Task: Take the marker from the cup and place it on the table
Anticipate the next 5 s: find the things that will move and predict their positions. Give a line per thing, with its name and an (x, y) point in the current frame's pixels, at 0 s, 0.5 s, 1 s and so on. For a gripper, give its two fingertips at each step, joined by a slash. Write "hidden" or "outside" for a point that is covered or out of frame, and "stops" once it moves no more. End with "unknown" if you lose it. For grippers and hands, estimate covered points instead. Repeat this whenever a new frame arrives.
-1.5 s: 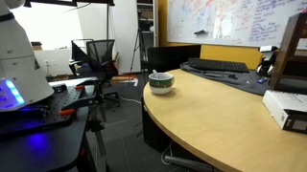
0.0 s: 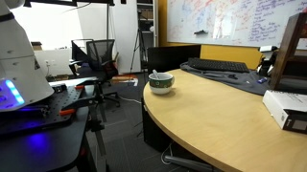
marker with blue cap: (159, 80) (159, 80) (159, 80) (159, 80) (159, 80) (159, 80) (159, 80) (160, 77) (161, 70) (167, 58) (175, 59)
gripper: outside/(124, 4) (145, 25)/(147, 25) (150, 48)/(157, 45) (154, 60)/(165, 55) (152, 70)/(163, 65) (152, 75)/(159, 72) (153, 76)/(162, 73) (156, 80)/(162, 77) (159, 73)/(162, 72) (160, 50)/(163, 48) (177, 57)/(178, 56)

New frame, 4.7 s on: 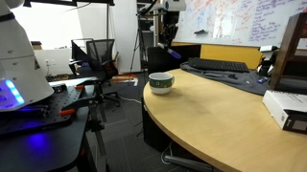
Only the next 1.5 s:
marker with blue cap: (170, 51) (180, 66) (189, 80) (197, 92)
gripper: (167, 50)/(169, 49) (187, 65)/(189, 64) (194, 73)/(197, 72) (191, 63)/(199, 61)

